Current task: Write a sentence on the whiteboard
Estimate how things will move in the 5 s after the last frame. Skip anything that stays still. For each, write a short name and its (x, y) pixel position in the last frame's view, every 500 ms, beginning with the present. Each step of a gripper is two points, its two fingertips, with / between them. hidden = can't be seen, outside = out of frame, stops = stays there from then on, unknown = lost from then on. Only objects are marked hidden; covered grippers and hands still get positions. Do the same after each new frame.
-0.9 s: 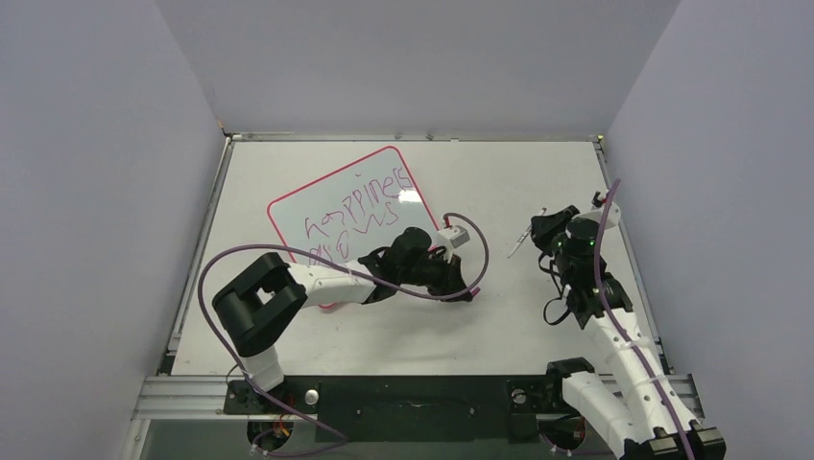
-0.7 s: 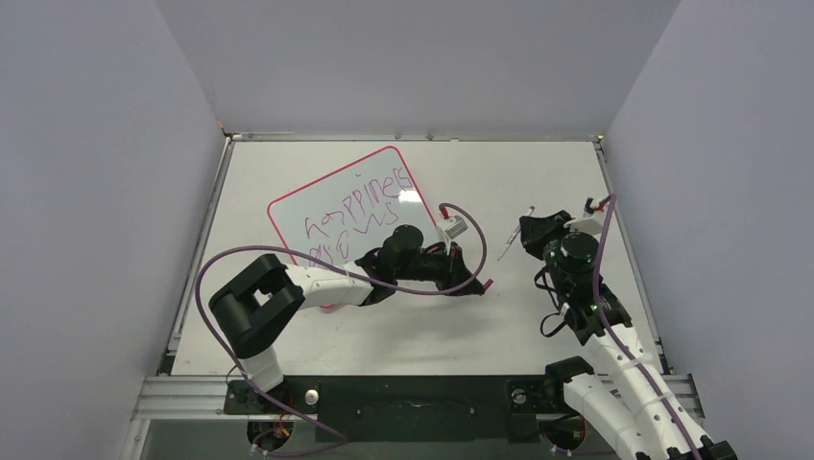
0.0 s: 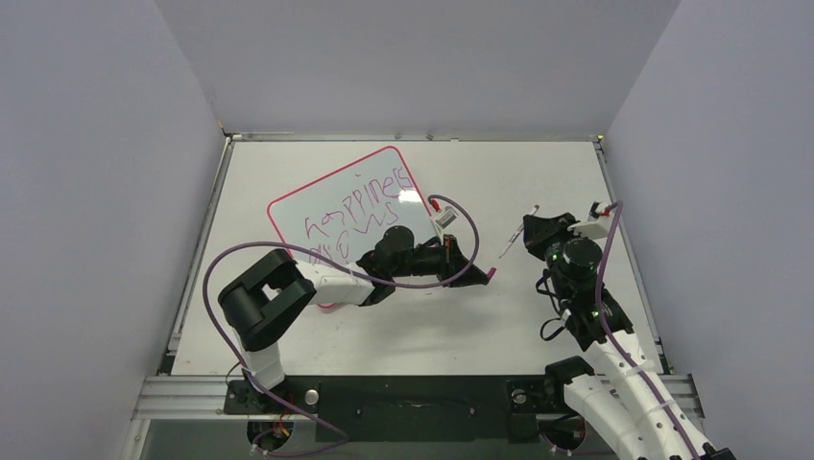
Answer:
white marker pen: (518, 231) (517, 232) (514, 235) (516, 234) (516, 235) (515, 235) (514, 237) (510, 242) (502, 250) hidden (483, 202)
magenta marker cap: (491, 273) (492, 270) (492, 267) (493, 266) (494, 265) (495, 264) (499, 262) (498, 267) (496, 277) (488, 249) (496, 162)
robot's left gripper: (487, 277)/(488, 278) (488, 275)/(489, 276) (489, 272)/(490, 273) (489, 271)/(490, 271) (489, 272)/(489, 272) (492, 268)/(493, 269) (497, 263)/(497, 264) (497, 270)/(498, 271) (495, 279)/(496, 280) (484, 254)/(485, 254) (478, 253)/(479, 252)
robot's right gripper: (527, 217)/(529, 219) (524, 218)/(527, 219) (523, 220)/(525, 222) (526, 219)/(528, 221) (526, 219)/(528, 221) (523, 220)/(526, 221) (518, 223)/(521, 225) (513, 231)/(516, 232) (502, 240)/(505, 242) (486, 255)/(488, 256) (485, 277)/(487, 278)

